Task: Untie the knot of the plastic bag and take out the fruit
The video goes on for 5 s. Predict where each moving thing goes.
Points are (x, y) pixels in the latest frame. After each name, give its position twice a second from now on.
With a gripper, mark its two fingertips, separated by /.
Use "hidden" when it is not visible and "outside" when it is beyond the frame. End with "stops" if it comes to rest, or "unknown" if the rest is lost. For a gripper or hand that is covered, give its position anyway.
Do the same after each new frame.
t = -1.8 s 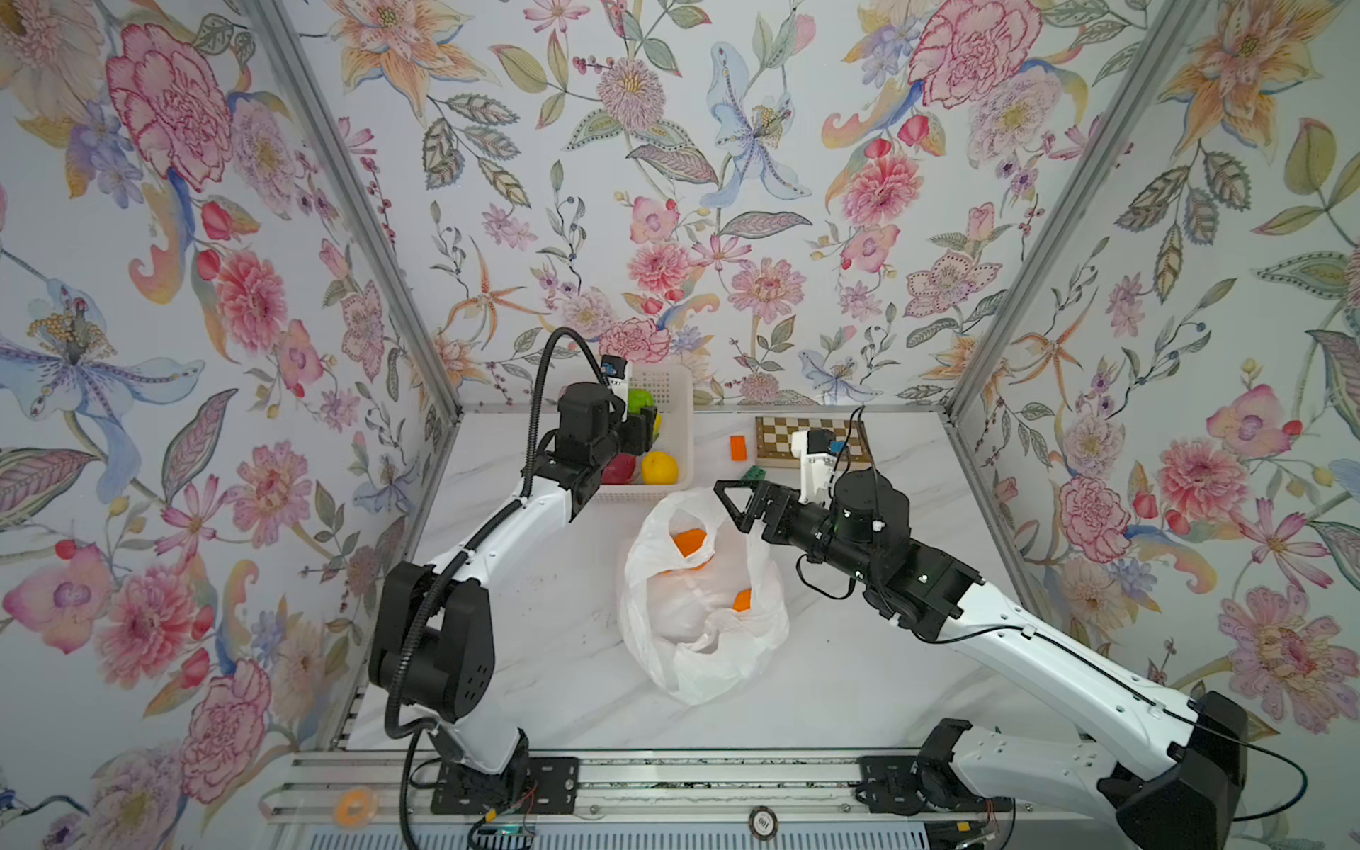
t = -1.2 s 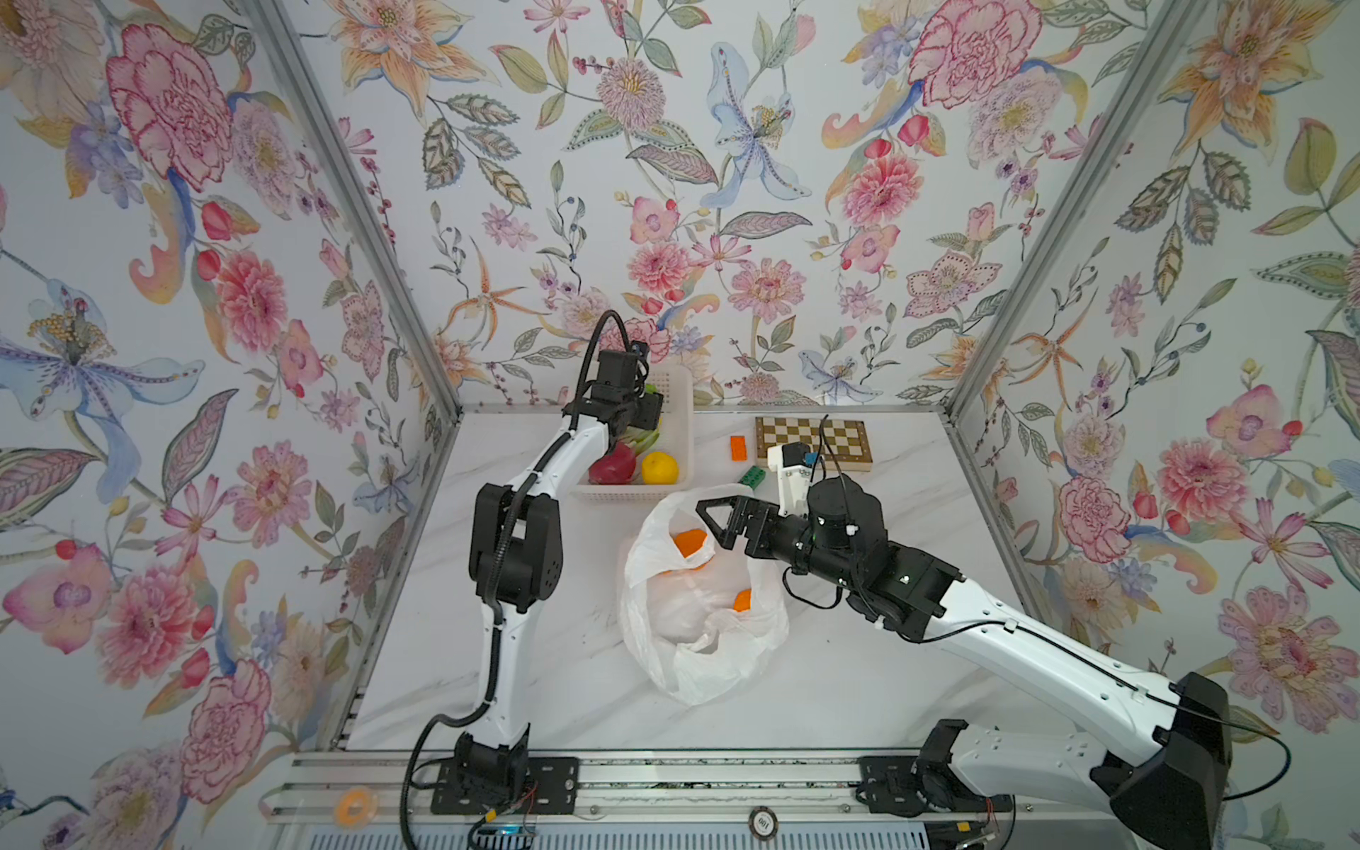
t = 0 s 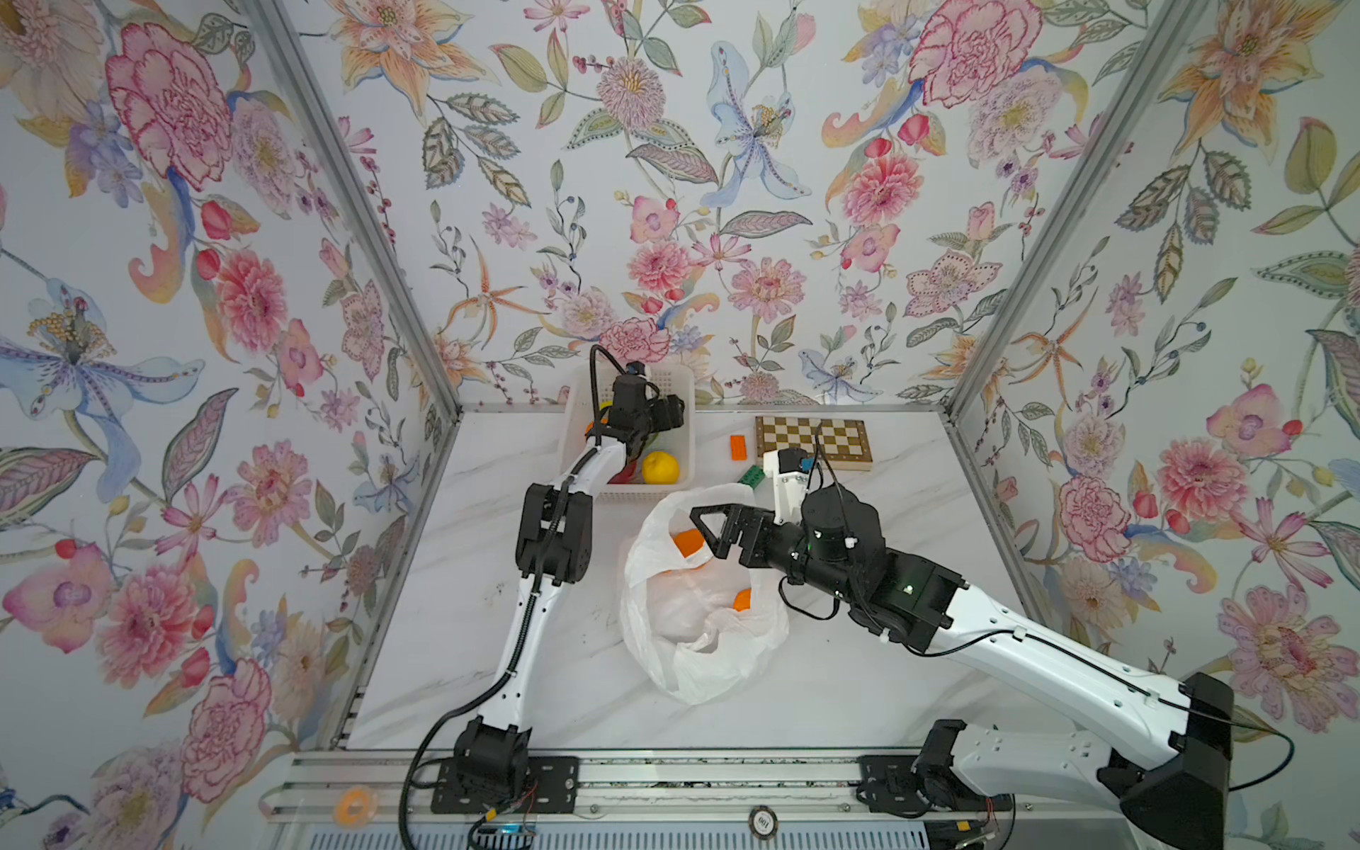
white plastic bag: (701, 595) (701, 595) (701, 595) (701, 595) (701, 595) (705, 629) (709, 620) (717, 609) stops
orange: (688, 540) (688, 540) (688, 540) (688, 540) (688, 540) (698, 572) (703, 561) stops
robot's left gripper: (649, 408)/(680, 401) (615, 375)/(658, 367) (603, 388)/(648, 380) (608, 469)/(653, 463) (620, 599)/(653, 597) (620, 663)/(658, 660) (632, 652)/(668, 648) (625, 640)/(667, 634) (619, 629)/(666, 625) (605, 581)/(659, 582) (627, 563)/(681, 570)
robot's right gripper: (693, 513)/(734, 518) (696, 513)/(738, 516) (705, 516)/(747, 517) (692, 550)/(730, 548) (694, 619)/(724, 613) (707, 692)/(734, 684) (696, 625)/(728, 622) (708, 595)/(758, 592) (716, 599)/(762, 599) (722, 603)/(753, 603) (717, 593)/(747, 594)

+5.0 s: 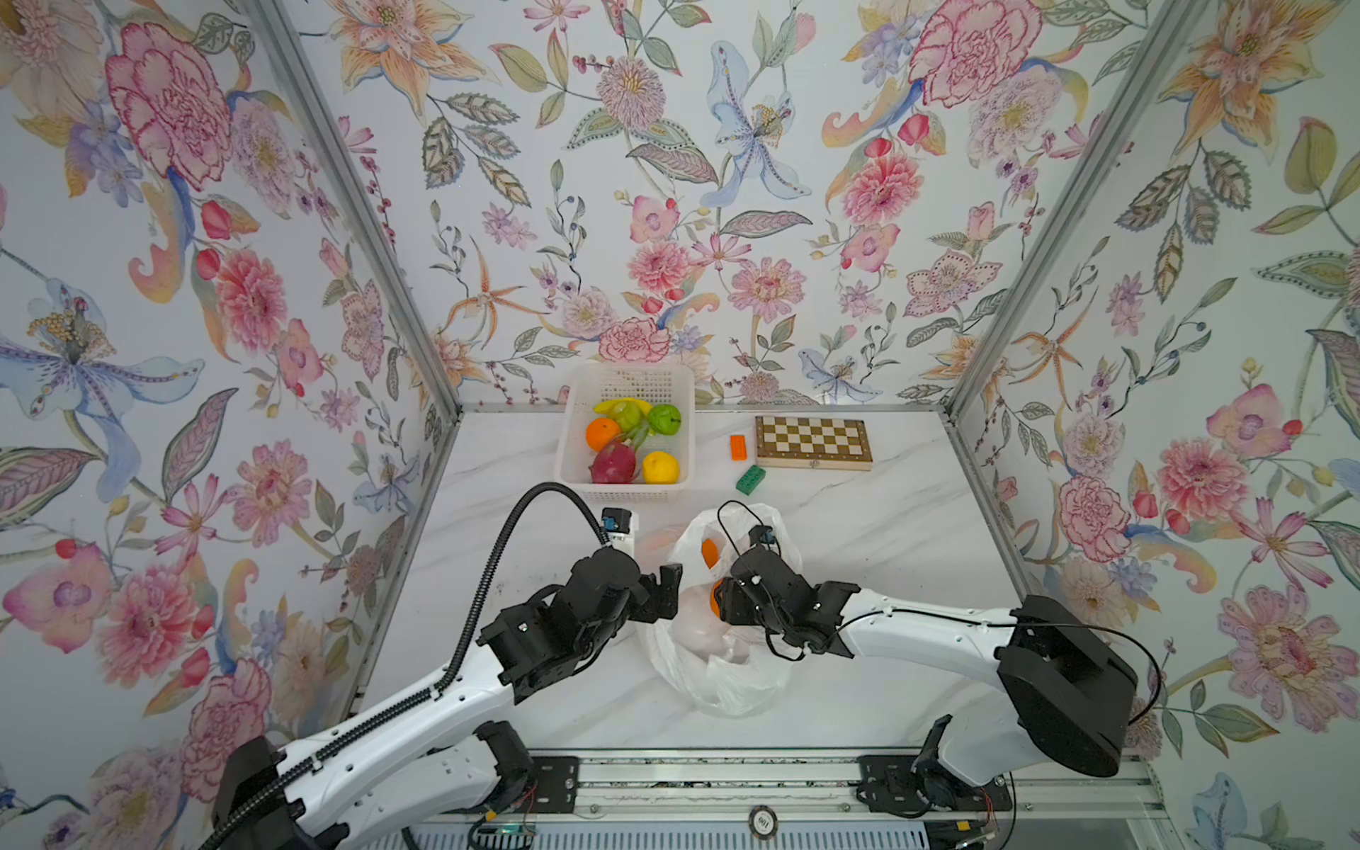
orange: (731, 599) (741, 600) (750, 601) (791, 576) (773, 561) (759, 565) (759, 563) (743, 526) (682, 452) (650, 415) hidden
robot's left gripper: (627, 563)/(681, 570) (632, 549)/(686, 554) (625, 536)/(680, 545) (666, 513)/(714, 552) (728, 521)/(757, 586) (754, 530)/(774, 595) (760, 543)/(771, 580) (741, 512)/(759, 545) (666, 424)/(695, 442) (624, 389)/(652, 392) (629, 409)/(653, 409)
robot's right gripper: (717, 593)/(747, 594) (715, 589)/(741, 591) (740, 593)/(763, 597) (781, 565)/(800, 571) (763, 552)/(780, 556) (749, 556)/(763, 560) (745, 556)/(759, 561) (757, 531)/(781, 539) (780, 462)/(817, 471) (773, 447)/(818, 452) (735, 473)/(778, 463)

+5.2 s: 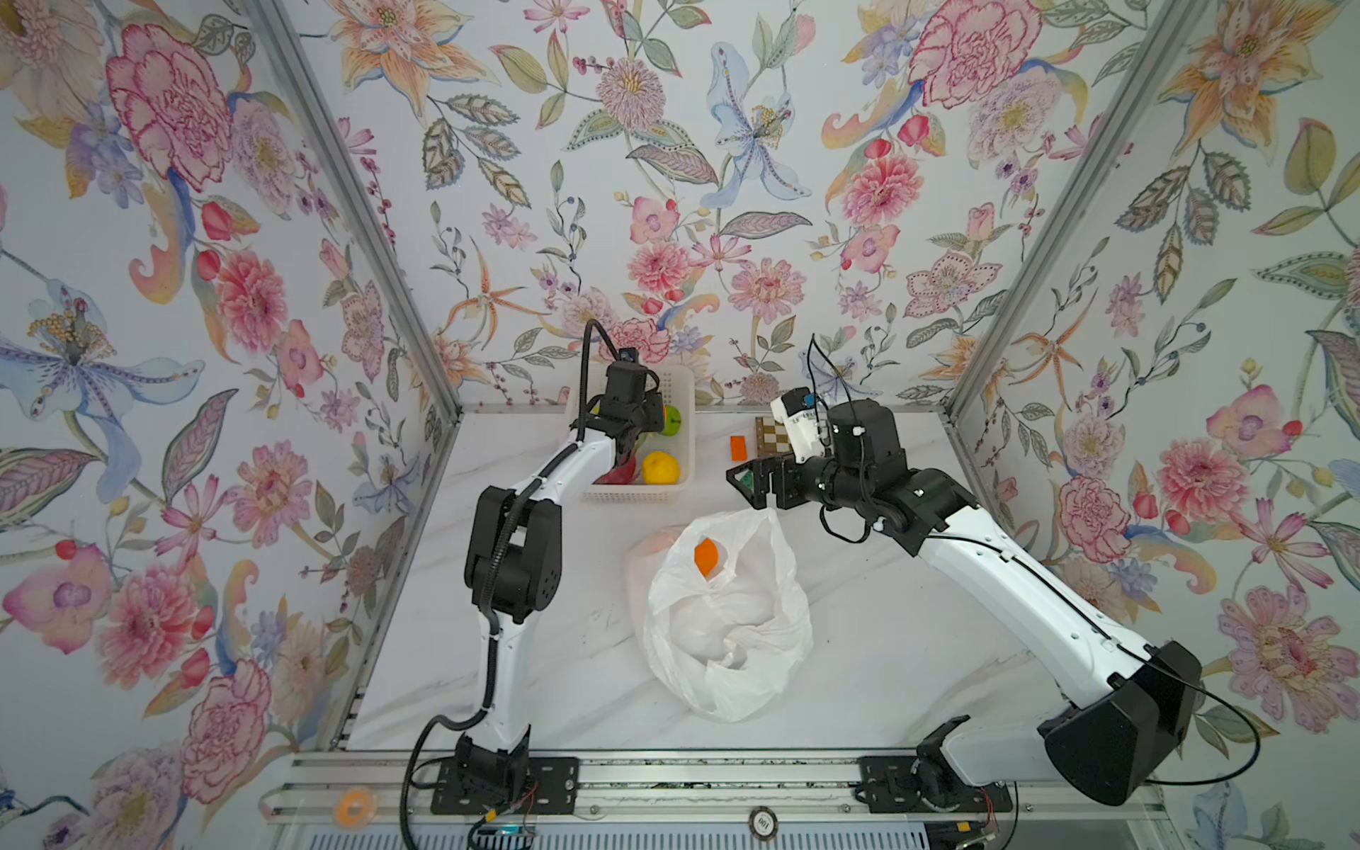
white plastic bag: (720, 612) (720, 612) (720, 612) (720, 612) (720, 612) (720, 612) (720, 612) (716, 611) (716, 605) (722, 598) (726, 575)
robot's left gripper: (635, 403)/(659, 401) (635, 405)/(657, 403) (630, 409)/(658, 405) (623, 413)/(659, 409) (603, 396)/(651, 389) (611, 418)/(668, 420) (661, 516)/(712, 534) (682, 531)/(689, 534) (674, 514)/(682, 515) (678, 504)/(687, 505) (673, 503)/(690, 503)
robot's right gripper: (728, 475)/(772, 463) (731, 483)/(775, 469) (732, 485)/(778, 471) (733, 486)/(778, 472) (750, 484)/(799, 474) (760, 518)/(802, 510) (758, 583)/(790, 571) (720, 608)/(753, 595) (682, 602)/(718, 589) (698, 566)/(731, 574) (679, 540)/(709, 558)

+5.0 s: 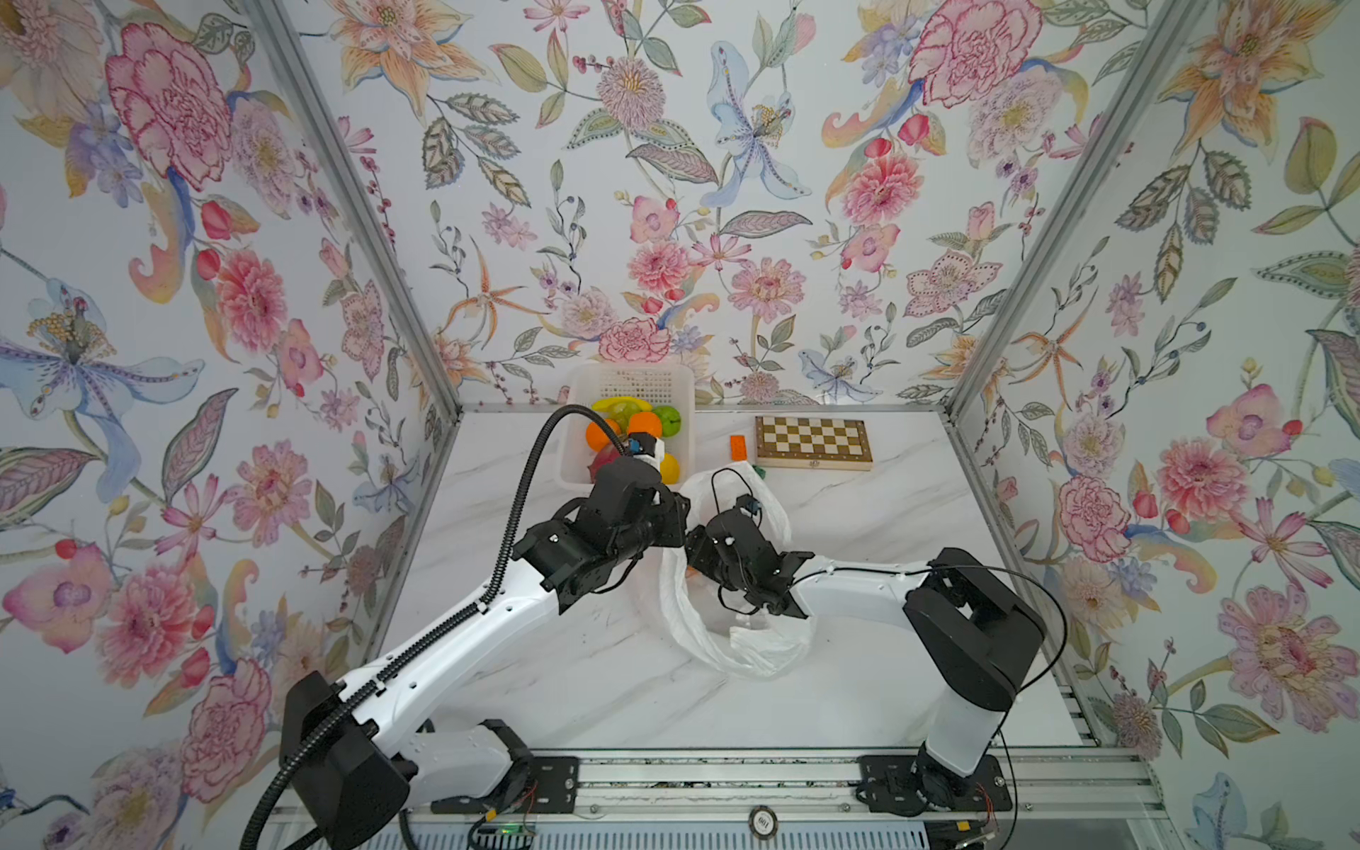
white plastic bag: (727, 574) (727, 552) (725, 550) (722, 555) (718, 552) (711, 551) (720, 557) (733, 568) stops
orange: hidden hidden hidden hidden (701, 548) (724, 552) (756, 530) (782, 490) (750, 478) (733, 486) (724, 477)
robot's left gripper: (671, 503)/(689, 504) (646, 512)/(673, 512) (635, 518)/(669, 517) (637, 507)/(668, 502) (651, 504)/(662, 501) (649, 504)/(664, 502) (647, 497)/(673, 493) (675, 450)/(715, 468) (704, 453)/(747, 504) (722, 462)/(754, 511) (724, 465)/(749, 500)
robot's right gripper: (678, 540)/(708, 558) (673, 542)/(709, 556) (676, 545)/(699, 553) (678, 544)/(701, 553) (689, 547)/(711, 556) (708, 561)/(728, 571) (748, 531)/(766, 541) (769, 483)/(784, 492) (736, 482)/(747, 494) (717, 493)/(725, 506) (715, 488)/(725, 509)

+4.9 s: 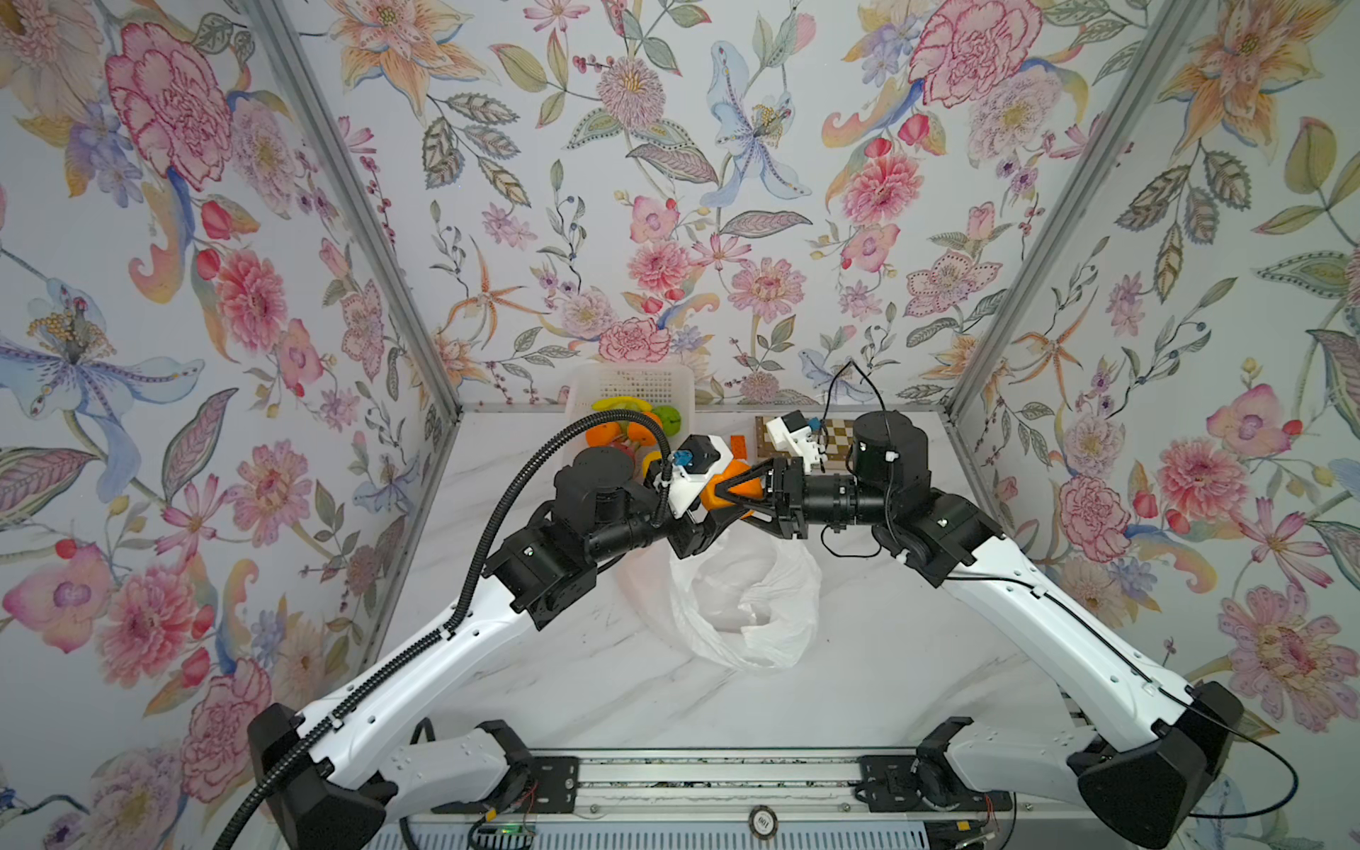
orange: (733, 484) (687, 449) (646, 418) (627, 397) hidden hidden (665, 395) stops
robot's left gripper: (726, 469)/(750, 505) (683, 427)/(715, 453) (627, 410)/(659, 418) (613, 389)/(641, 385) (628, 388)/(652, 382) (634, 397)/(658, 386) (625, 399)/(661, 386) (599, 360)/(643, 346) (626, 407)/(664, 397) (657, 530)/(699, 527) (681, 540)/(686, 540)
robot's right gripper: (715, 491)/(724, 508) (736, 450)/(755, 480) (755, 425)/(791, 448) (734, 426)/(774, 448) (735, 416)/(774, 441) (729, 405)/(766, 430) (731, 404)/(769, 429) (745, 419)/(781, 441) (767, 476)/(793, 488) (750, 542)/(776, 549) (711, 582)/(737, 581)

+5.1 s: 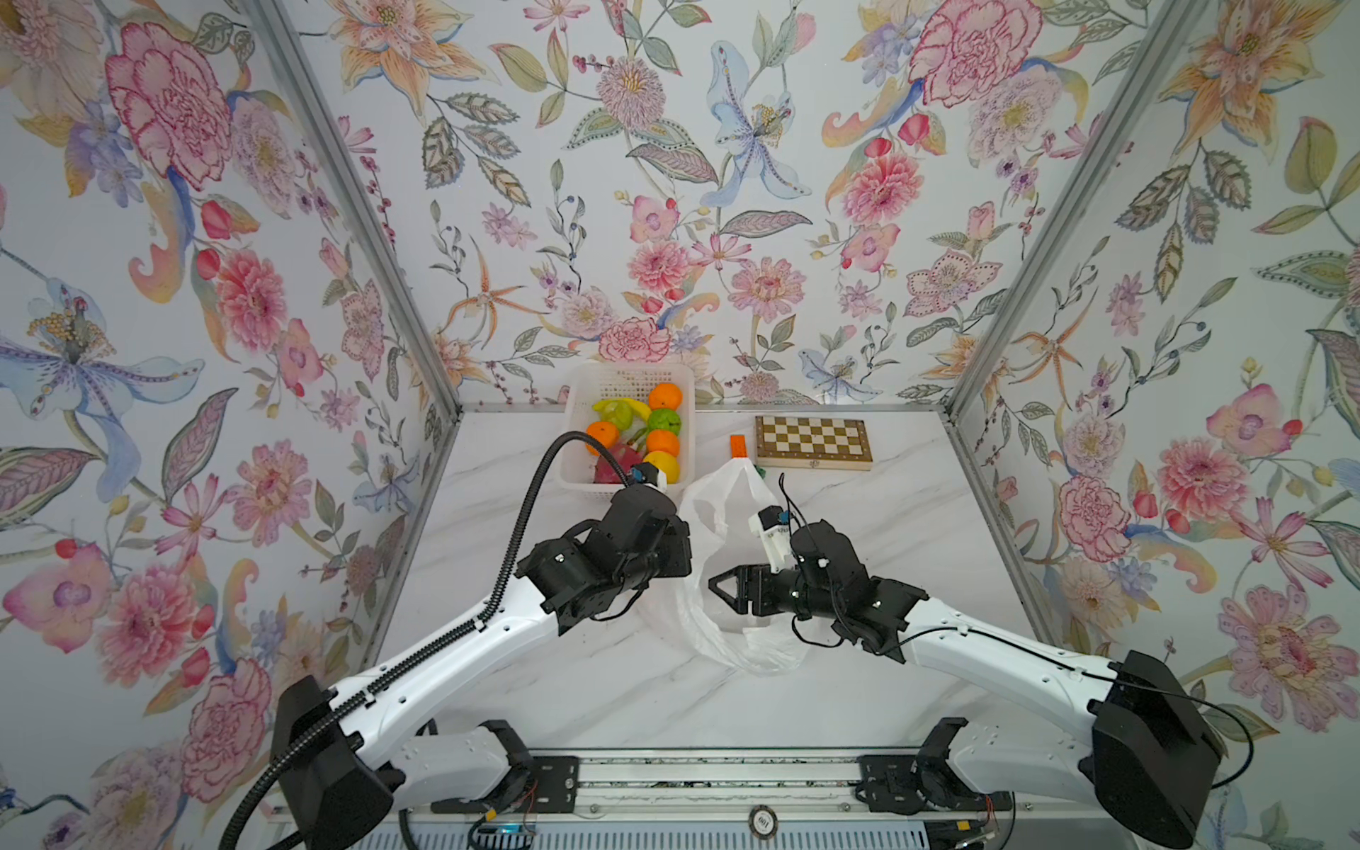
orange: hidden hidden hidden hidden hidden hidden hidden (712, 574) (725, 579) (740, 574) (762, 566)
robot's left gripper: (684, 539)/(685, 539) (678, 527)/(704, 527) (579, 521)/(605, 510) (590, 566)/(616, 554) (600, 583)/(626, 572) (604, 586)/(629, 577) (604, 584)/(628, 575) (605, 575)/(629, 566) (601, 534)/(640, 520) (639, 498)/(684, 491) (669, 523)/(716, 521)
robot's right gripper: (710, 584)/(736, 581) (691, 590)/(717, 586) (683, 583)/(709, 581) (674, 570)/(712, 569) (667, 556)/(708, 557) (671, 555)/(700, 554) (679, 555)/(705, 553) (699, 567)/(725, 564) (715, 571)/(739, 569) (725, 574)/(748, 574) (743, 573)/(765, 574)

